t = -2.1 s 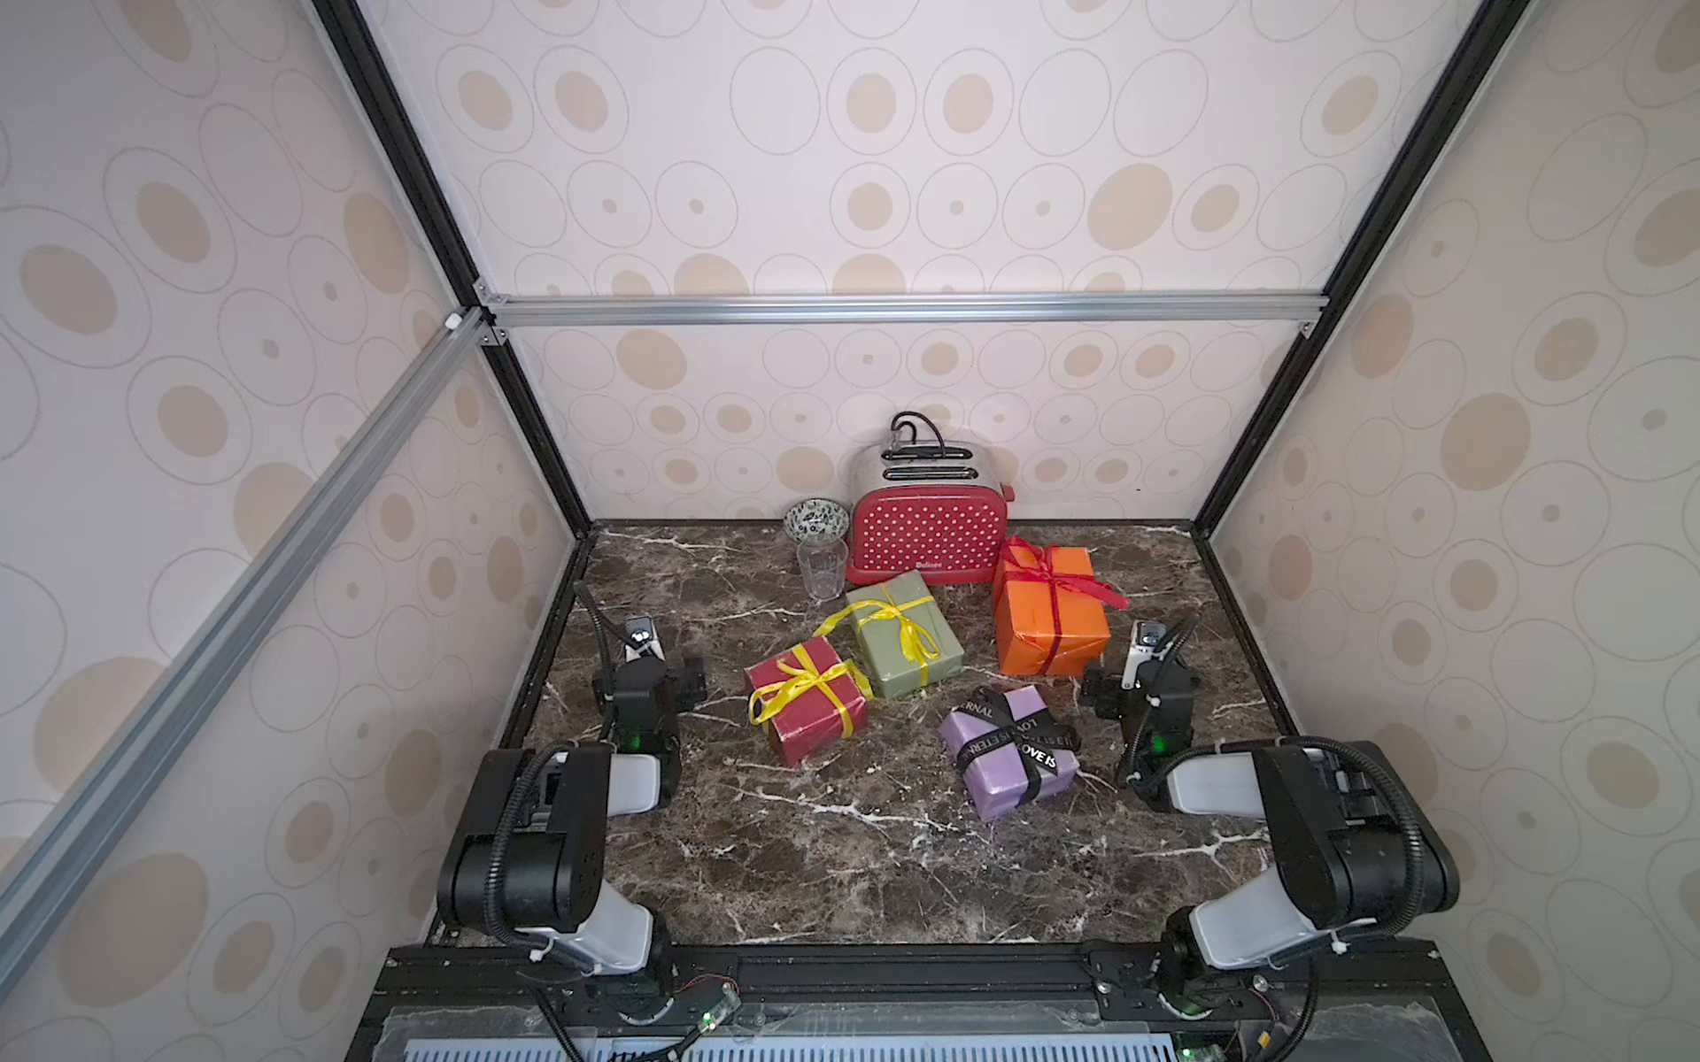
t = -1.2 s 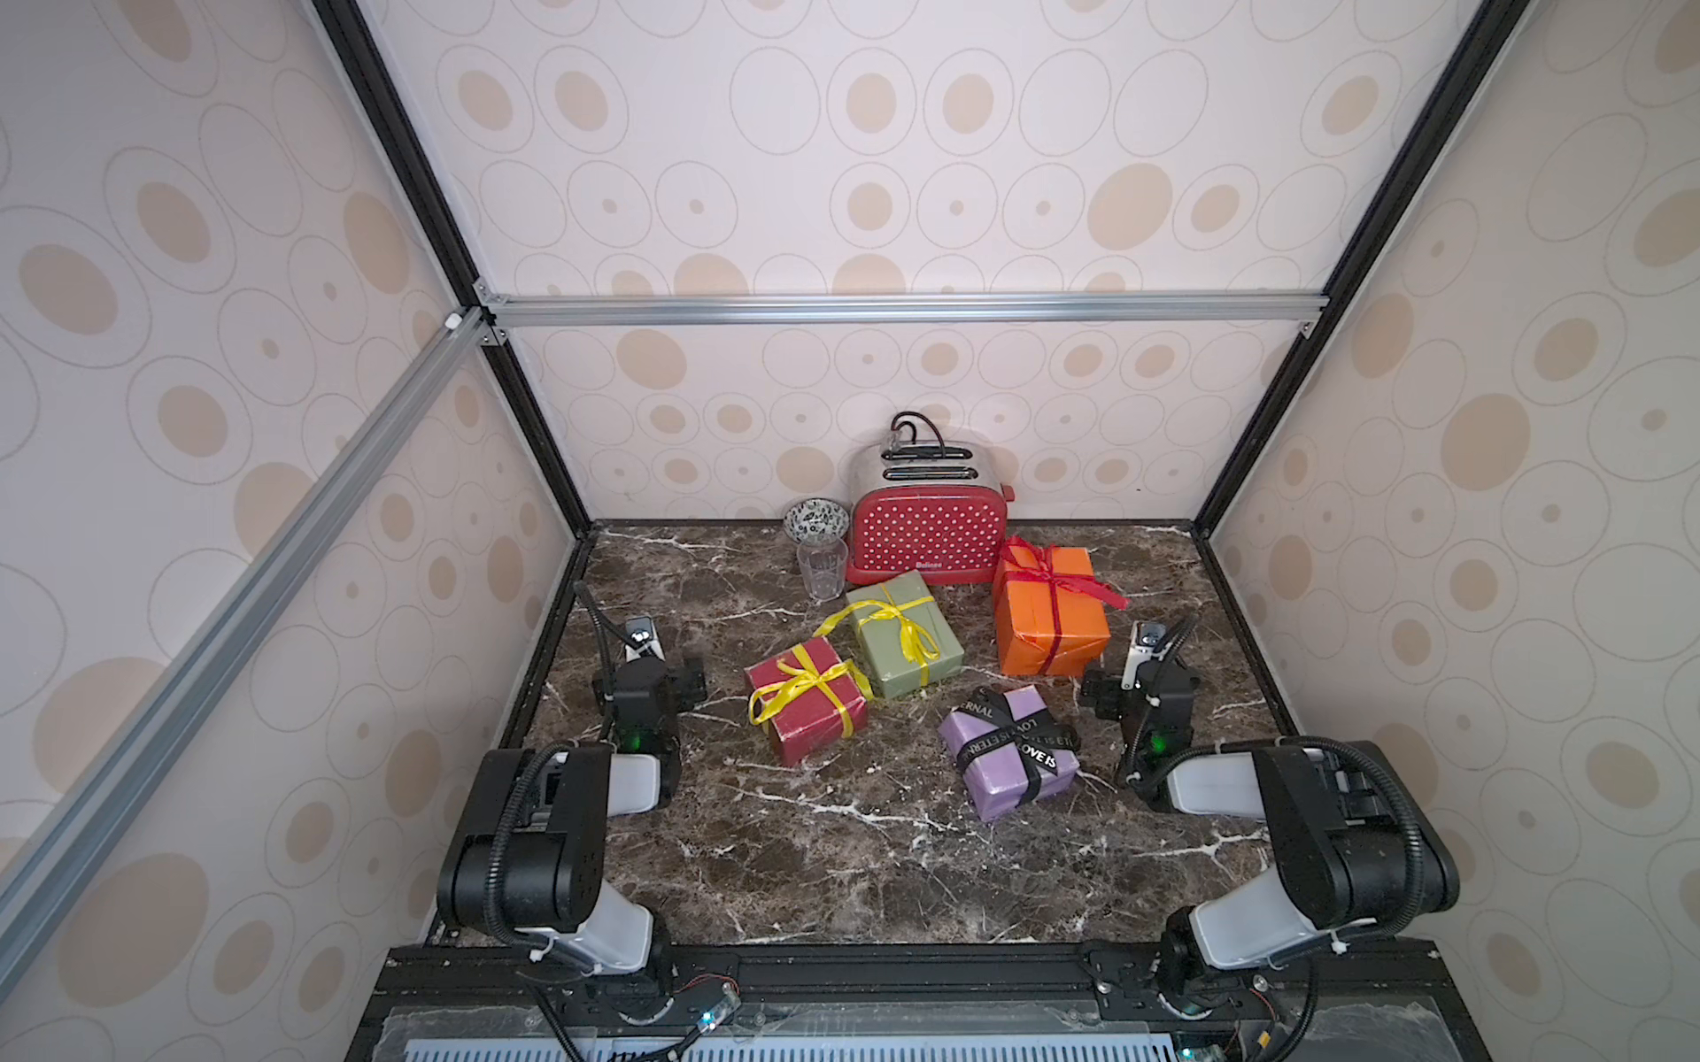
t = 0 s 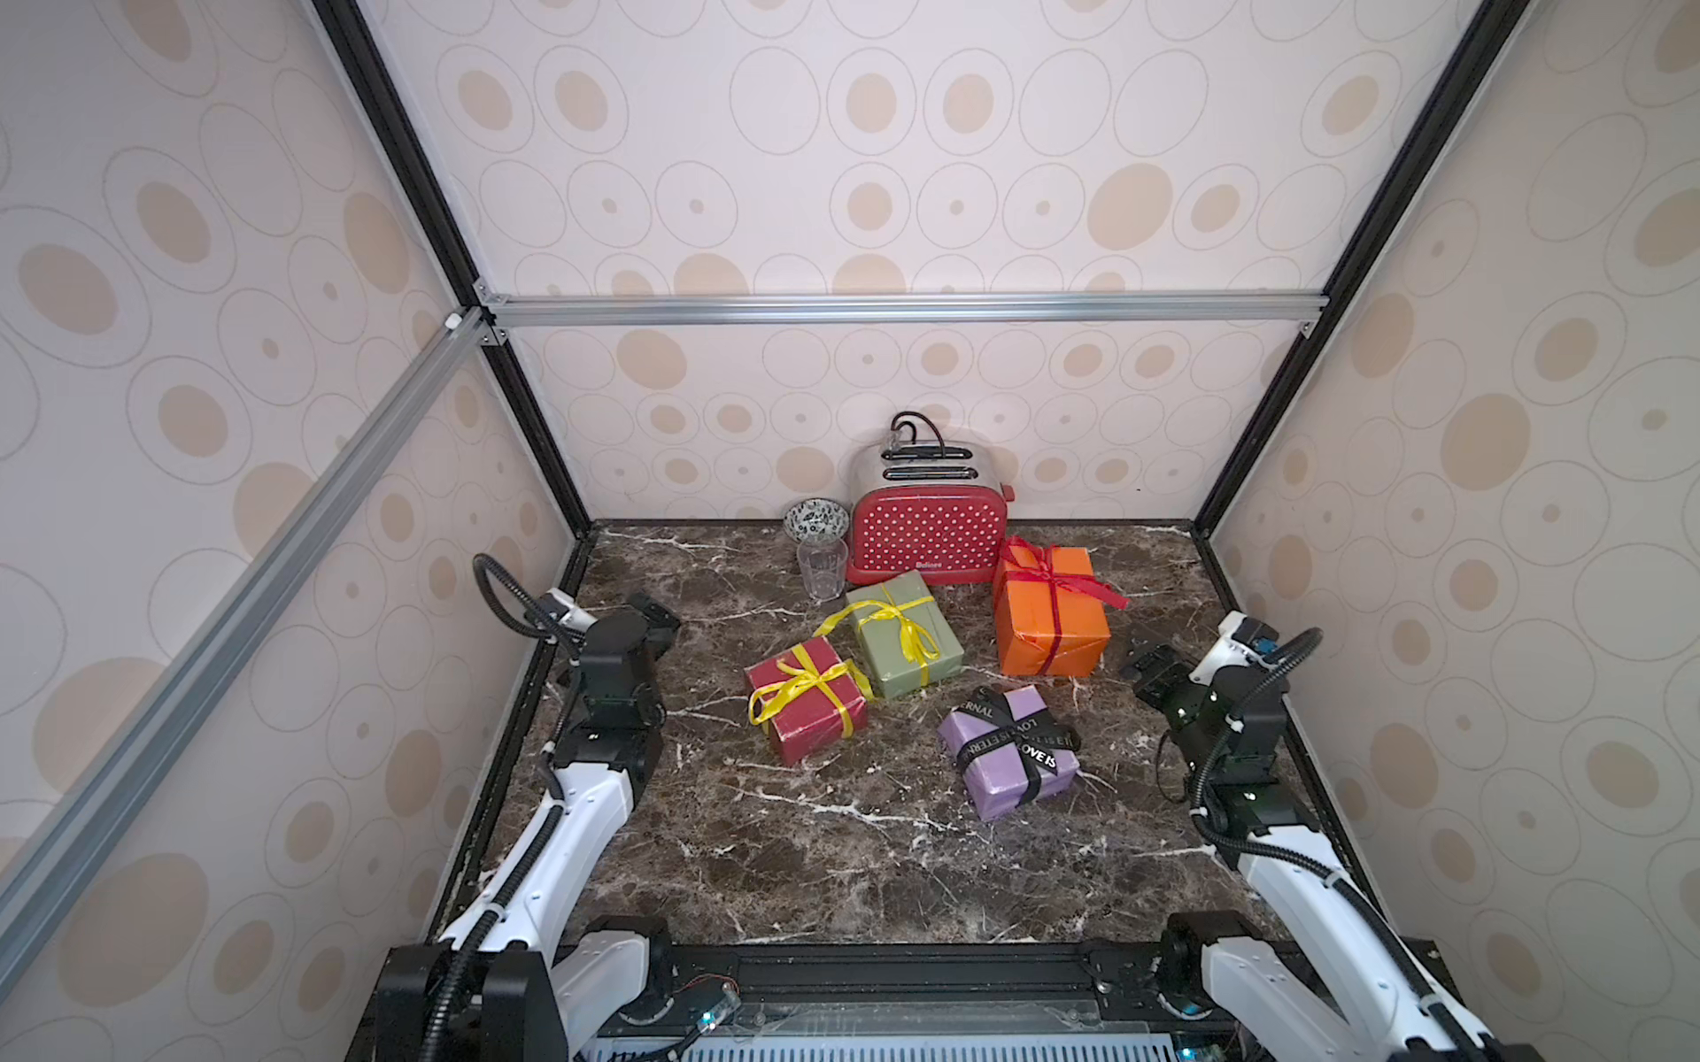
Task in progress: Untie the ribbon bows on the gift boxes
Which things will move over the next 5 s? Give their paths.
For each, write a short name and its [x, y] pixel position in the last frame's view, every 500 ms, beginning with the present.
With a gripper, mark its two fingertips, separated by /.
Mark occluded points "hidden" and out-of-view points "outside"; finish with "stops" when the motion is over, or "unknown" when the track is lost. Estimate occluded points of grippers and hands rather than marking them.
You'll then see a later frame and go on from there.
robot's left gripper: [591, 638]/[641, 587] [716, 604]/[777, 578] [775, 619]/[823, 609] [800, 660]/[846, 648] [826, 657]/[882, 646] [777, 636]/[836, 627] [788, 690]/[837, 674] [796, 687]/[831, 671] [803, 689]/[822, 680] [810, 685]/[812, 684] [820, 677]/[821, 677]
robot's right gripper: [1130, 625]/[1176, 656] [836, 726]/[868, 701] [848, 762]/[881, 737] [854, 750]/[888, 733] [860, 749]/[891, 736] [876, 728]/[905, 718] [885, 728]/[898, 724] [883, 726]/[884, 726] stops

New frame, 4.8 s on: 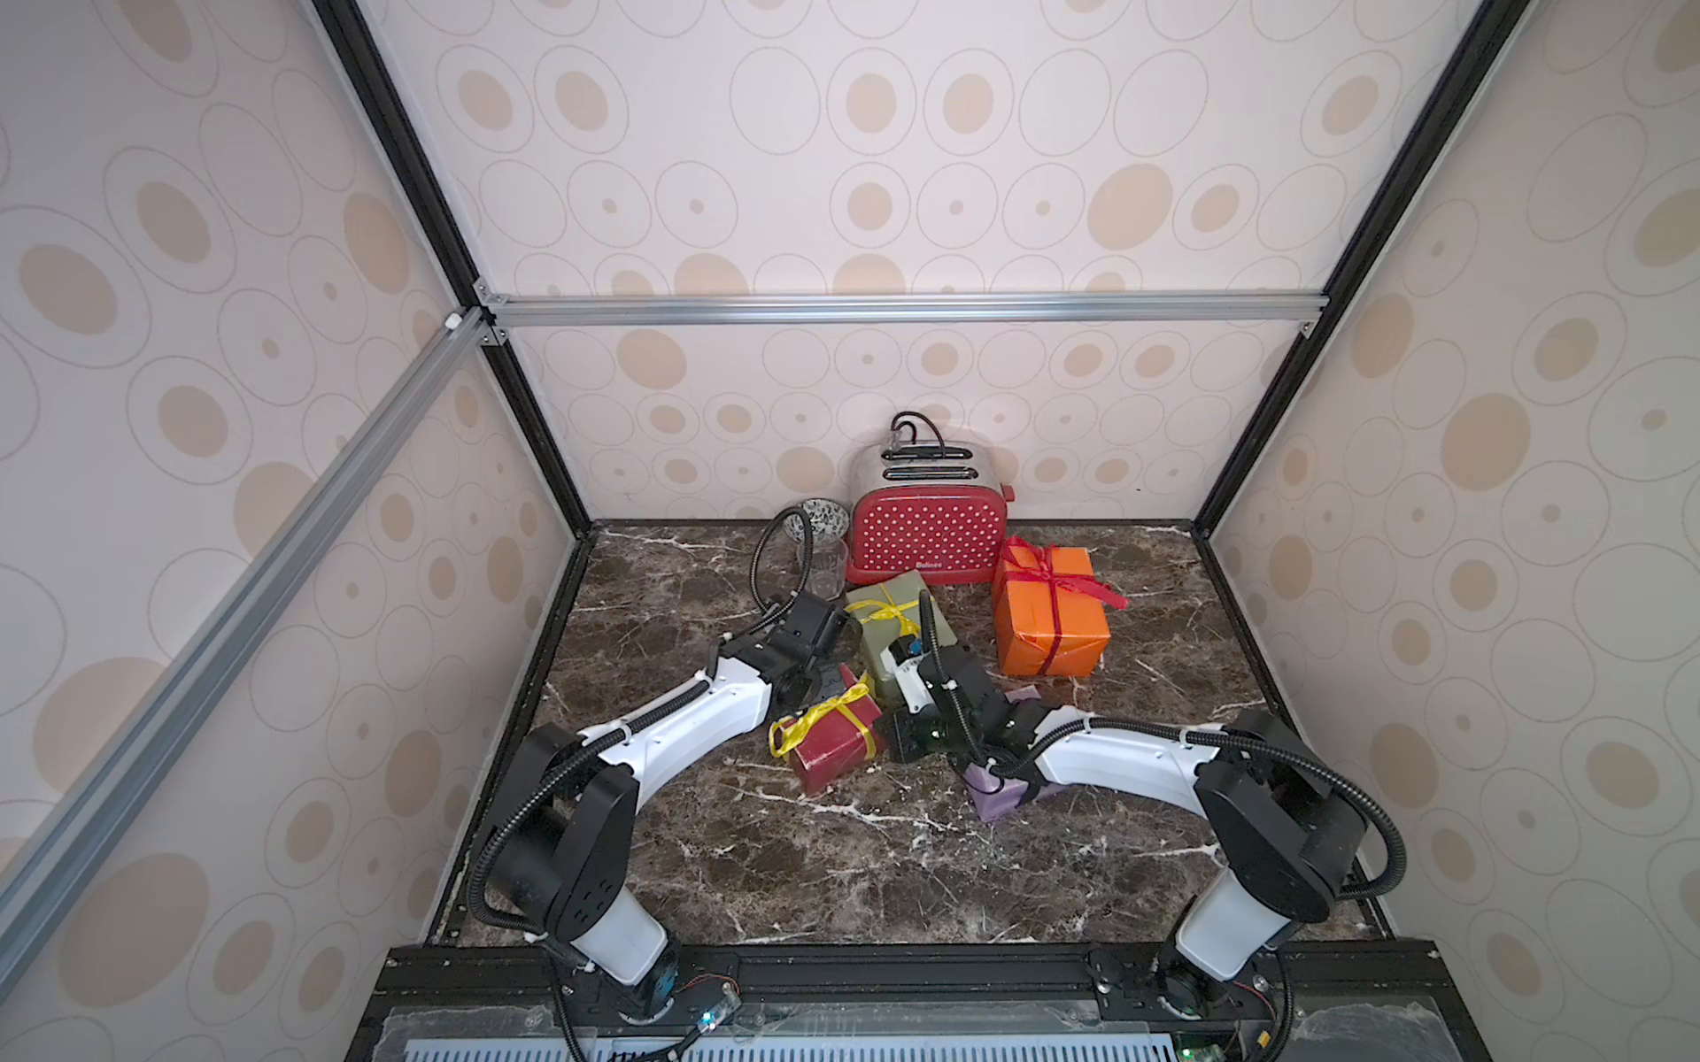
robot's left gripper: [811, 681]/[813, 681] [827, 675]/[829, 675] [825, 674]/[827, 673] [814, 670]/[815, 669] [786, 664]/[788, 663] [744, 675]/[746, 674] [725, 679]/[728, 677] [695, 658]/[740, 636] [784, 671]/[834, 669] [662, 680]/[736, 655] [540, 692]/[614, 641]

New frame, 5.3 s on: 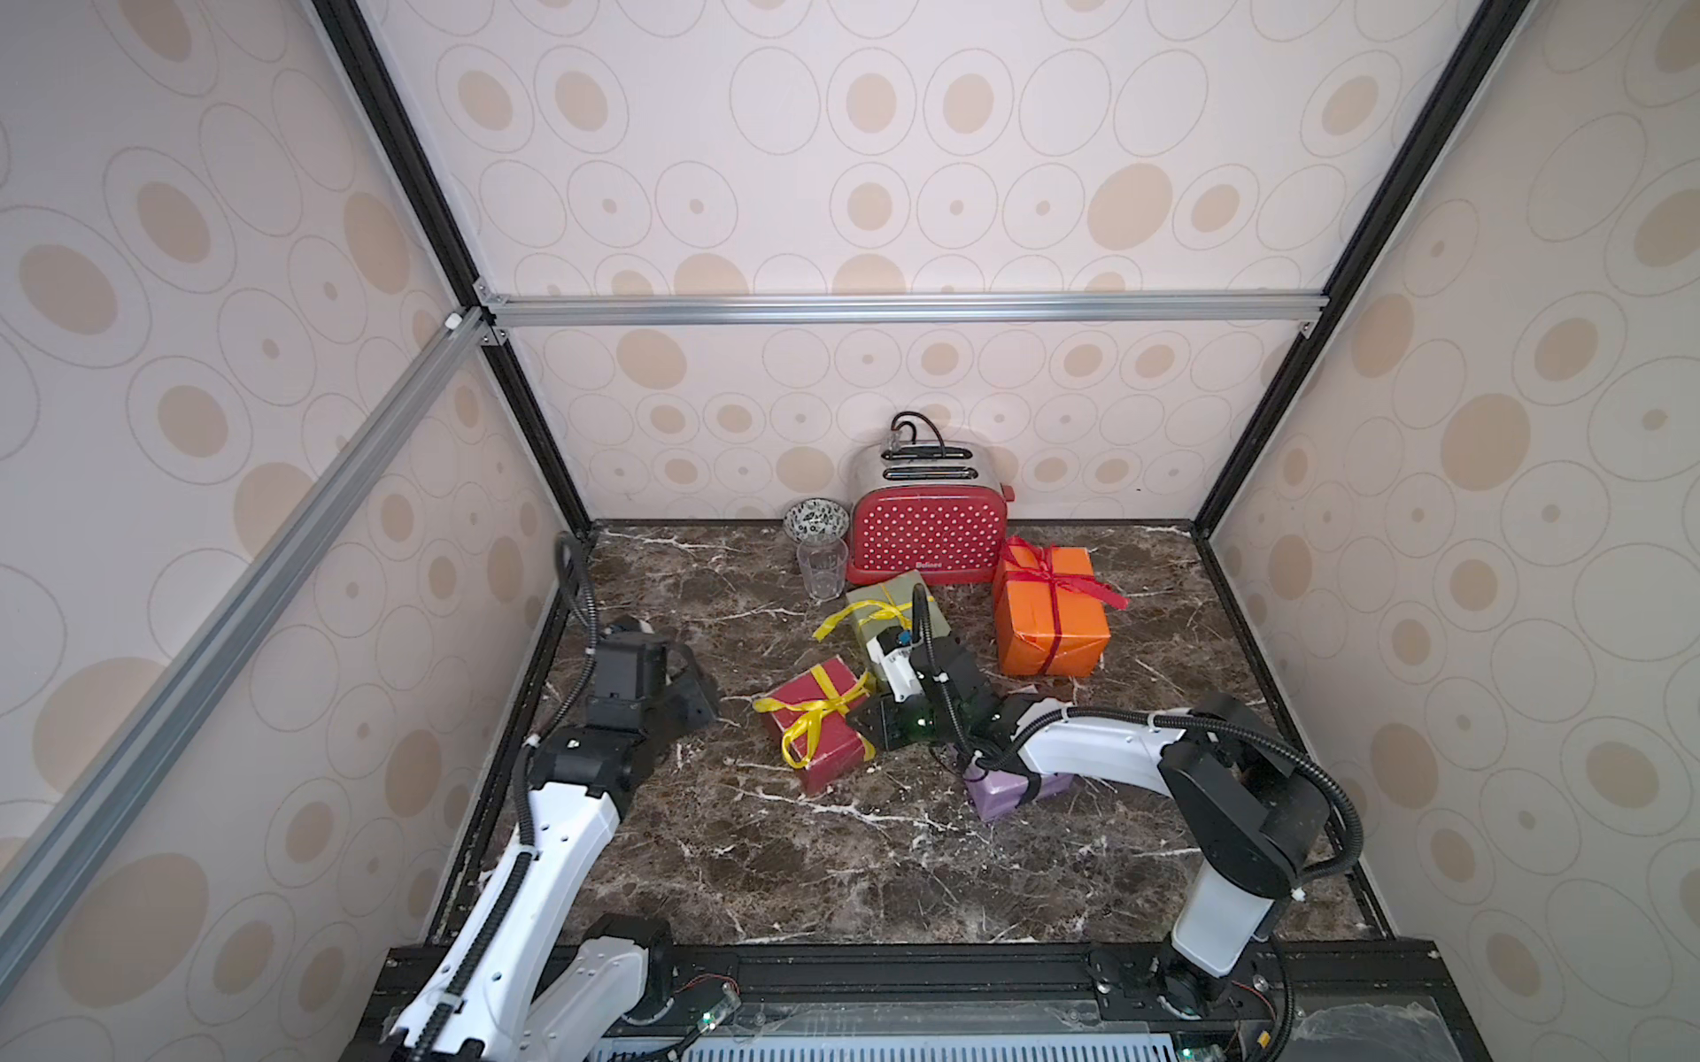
dark red gift box: [821, 725] [826, 724] [838, 720] [845, 717] stops
yellow ribbon: [815, 714] [821, 712] [836, 707] [849, 702] stops
robot's left gripper: [679, 701]/[717, 683] [771, 748]/[795, 735] [814, 736]/[840, 726] [815, 725]/[834, 722] [801, 712]/[809, 711] [783, 718]/[799, 715] [810, 708]/[842, 707] [808, 709]/[844, 708] [806, 712]/[842, 711] [798, 708]/[839, 707] [784, 705]/[831, 702]
robot's right gripper: [847, 721]/[858, 717] [849, 720]/[857, 718] [852, 721]/[858, 720] [853, 720]/[860, 718] [855, 718]/[862, 716] [874, 717]/[883, 715] [890, 679]/[903, 676] [876, 696]/[894, 684] [869, 698]/[886, 684] [881, 687]/[883, 686] [906, 687]/[907, 687]

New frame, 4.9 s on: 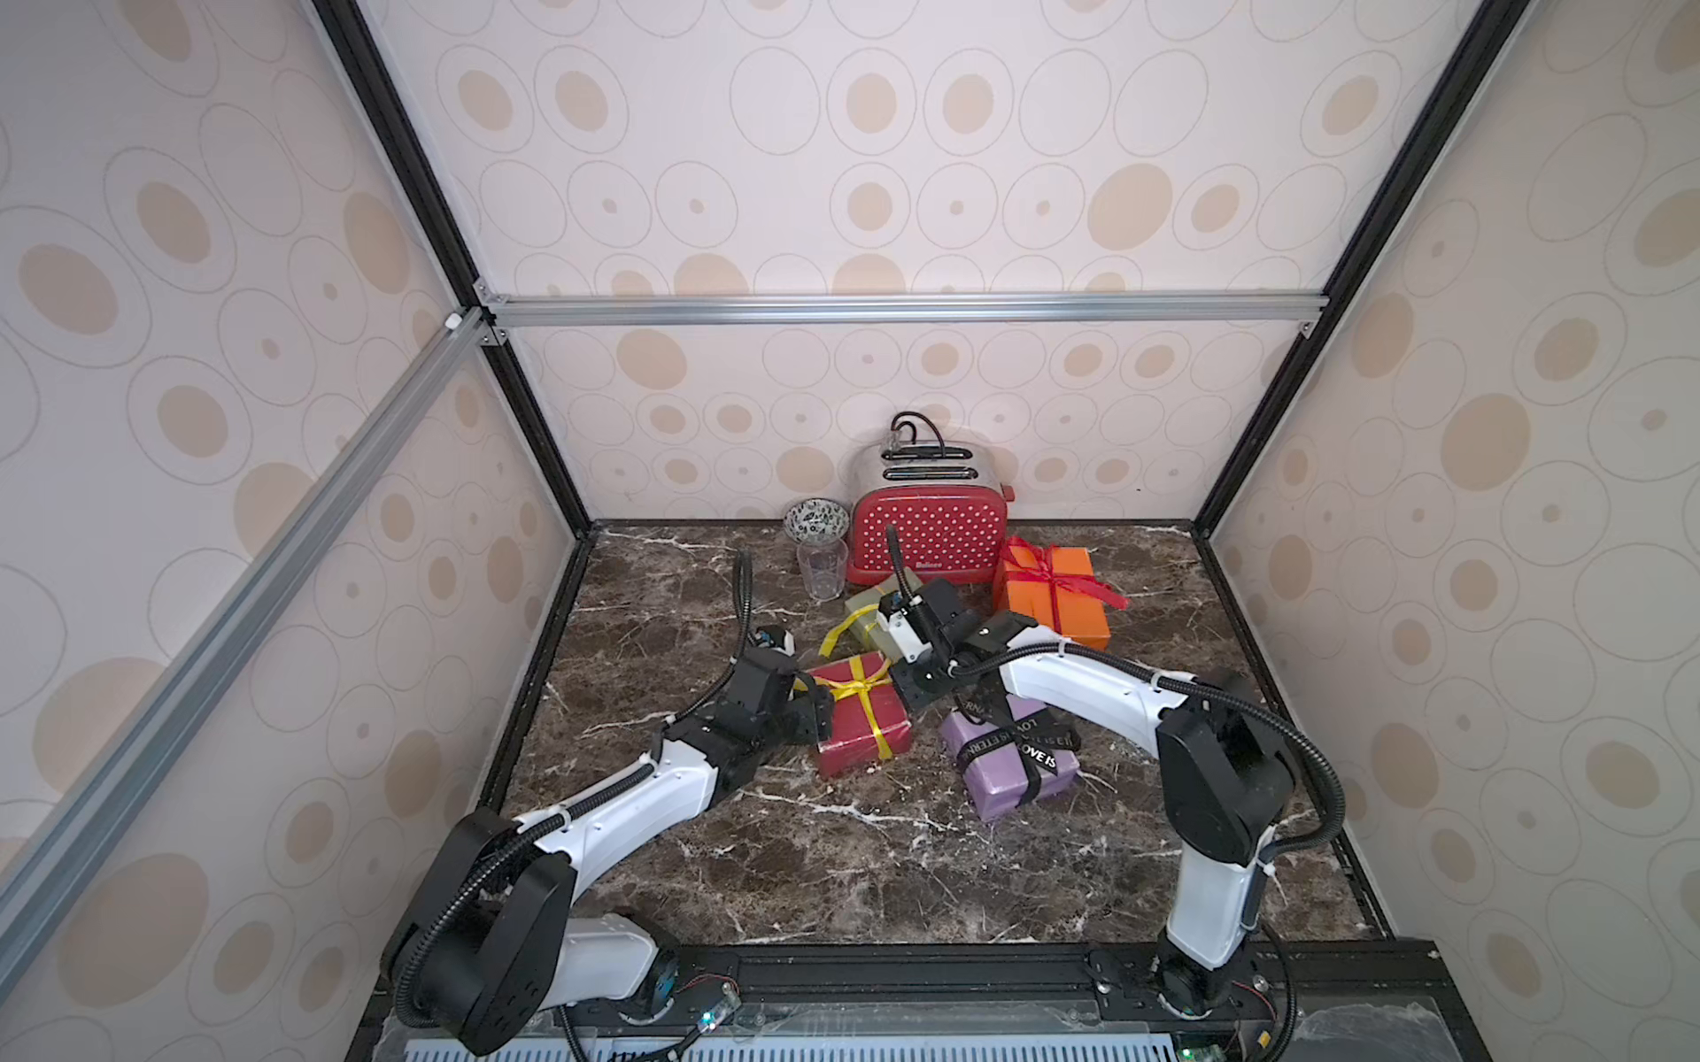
robot's left gripper: [786, 703]/[833, 701] [775, 699]/[832, 695] [780, 698]/[823, 695] [781, 717]/[804, 714] [795, 714]/[821, 712] [812, 709]/[840, 707] [828, 700]/[846, 700] [812, 695]/[818, 695] [759, 706]/[761, 706] [698, 715]/[702, 713] [722, 718]/[751, 705]
robot's right gripper: [901, 685]/[902, 684] [924, 697]/[926, 697] [939, 697]/[940, 697] [938, 694]/[939, 694] [934, 694]/[935, 695] [930, 694]/[931, 695] [926, 696]/[927, 696] [926, 696]/[927, 696] [897, 715]/[898, 715] [896, 720]/[897, 720] [902, 723]/[922, 724]

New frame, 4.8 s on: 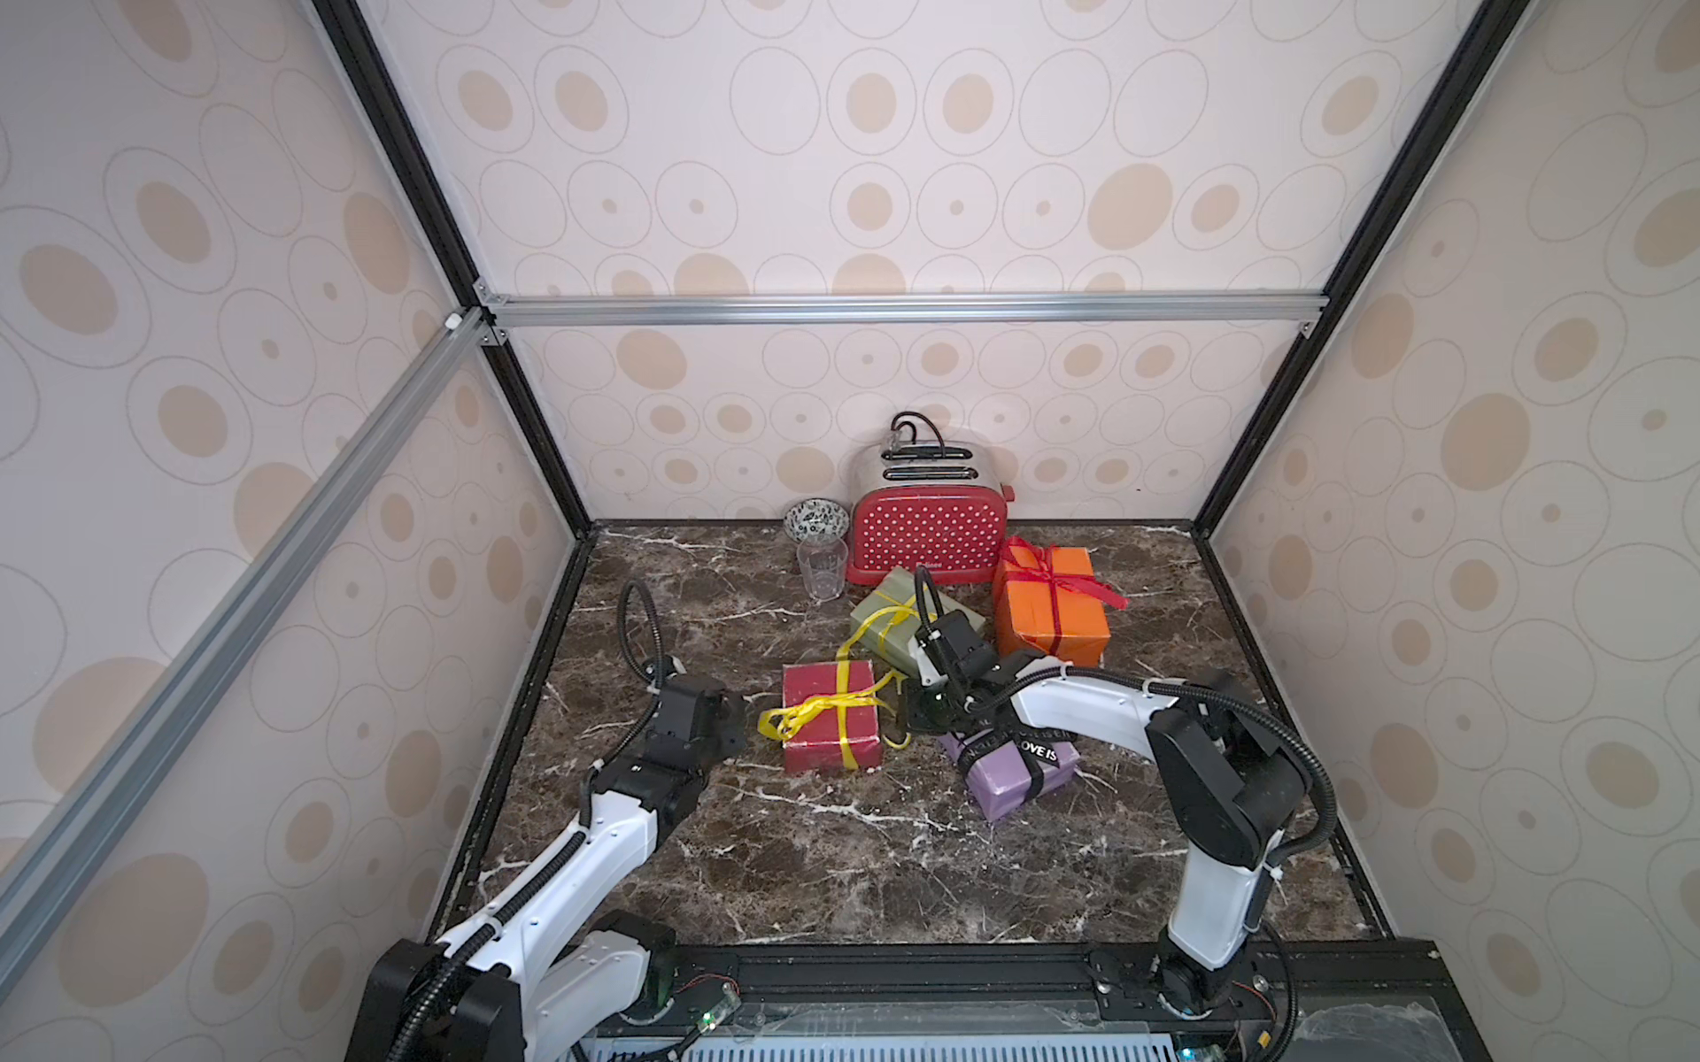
robot's left gripper: [706, 722]/[724, 713] [739, 713]/[779, 696] [753, 722]/[794, 704] [764, 717]/[790, 706] [764, 710]/[774, 706] [758, 706]/[759, 705] [761, 706]/[762, 705] [763, 705]/[765, 705] [764, 705]/[765, 705] [752, 710]/[754, 709] [727, 717]/[729, 716]
robot's right gripper: [898, 720]/[902, 721] [891, 710]/[918, 704] [853, 703]/[874, 691] [853, 710]/[868, 699] [867, 706]/[868, 705] [880, 714]/[881, 713] [866, 703]/[881, 695] [857, 704]/[873, 694] [860, 707]/[866, 704] [880, 707]/[882, 706] [921, 715]/[923, 714]

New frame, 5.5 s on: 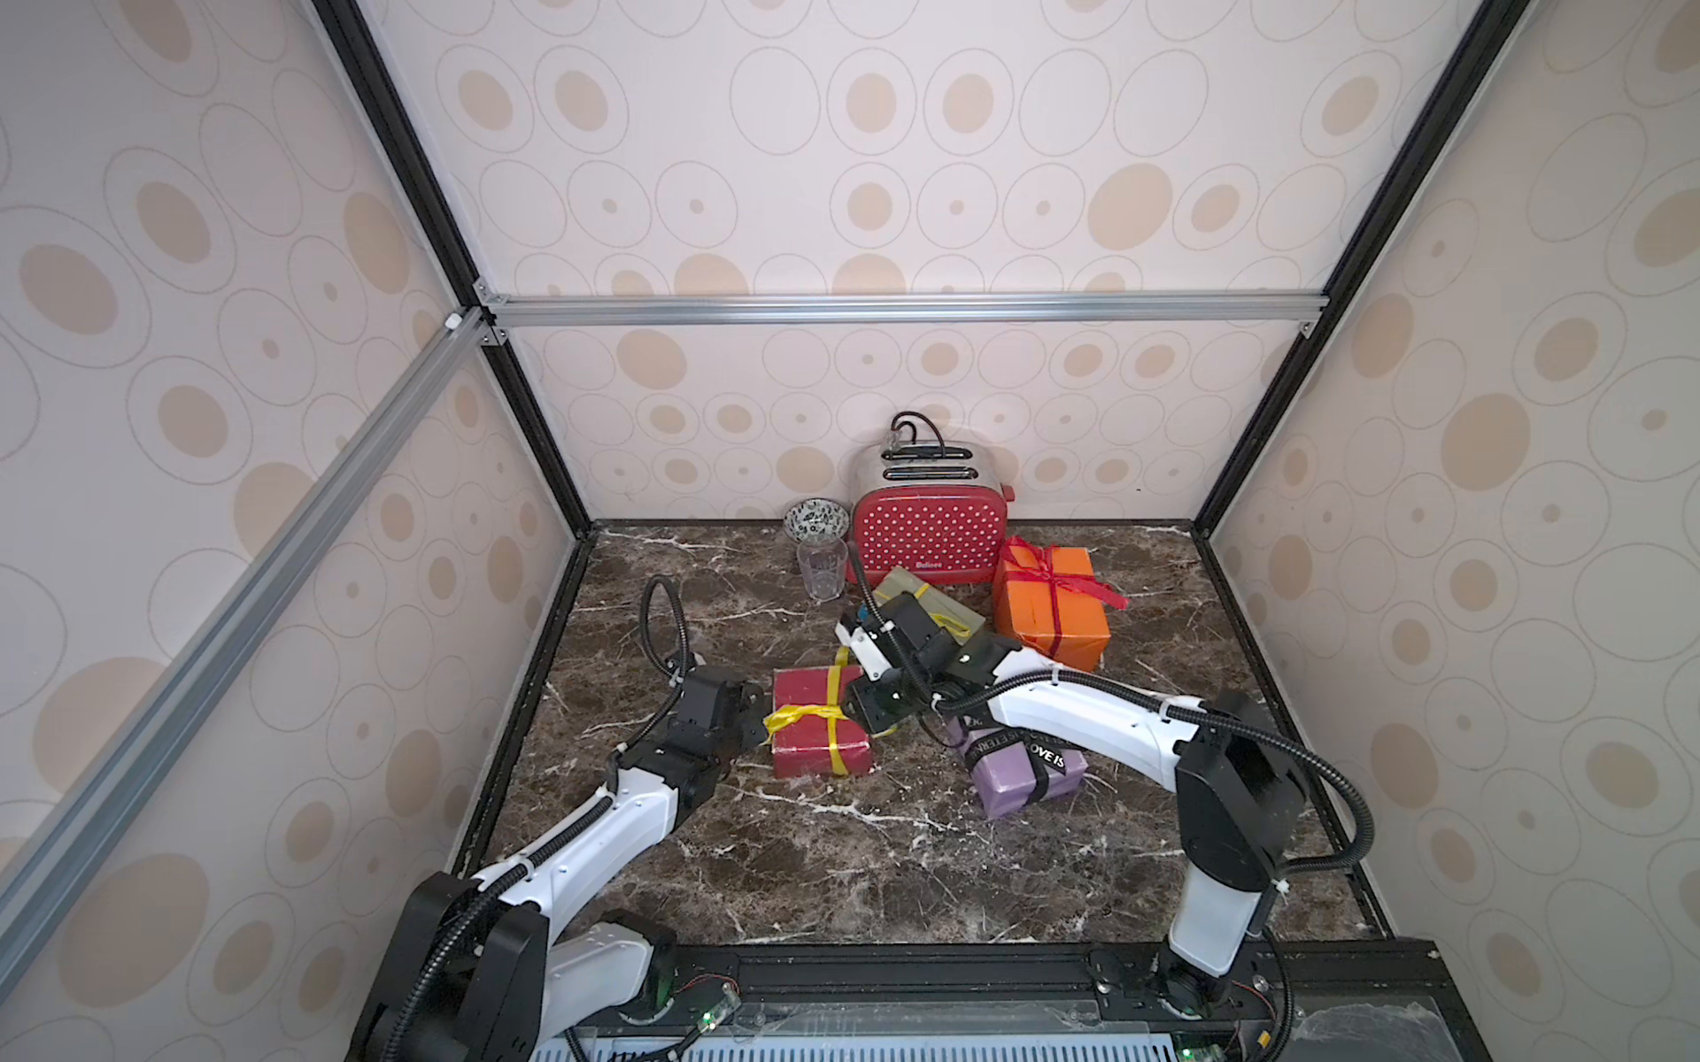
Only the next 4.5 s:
robot's left gripper: [739, 715]/[740, 714] [747, 716]/[748, 715] [748, 716]/[749, 715] [739, 716]/[741, 716] [718, 720]/[720, 719] [697, 735]/[698, 734] [675, 725]/[722, 695] [794, 678]/[855, 678] [811, 693]/[867, 700] [811, 700]/[853, 706]
robot's right gripper: [844, 708]/[865, 697] [834, 720]/[855, 705] [834, 726]/[849, 714] [859, 720]/[860, 719] [916, 727]/[917, 727] [935, 722]/[936, 722] [919, 715]/[937, 717] [918, 698]/[945, 696] stops

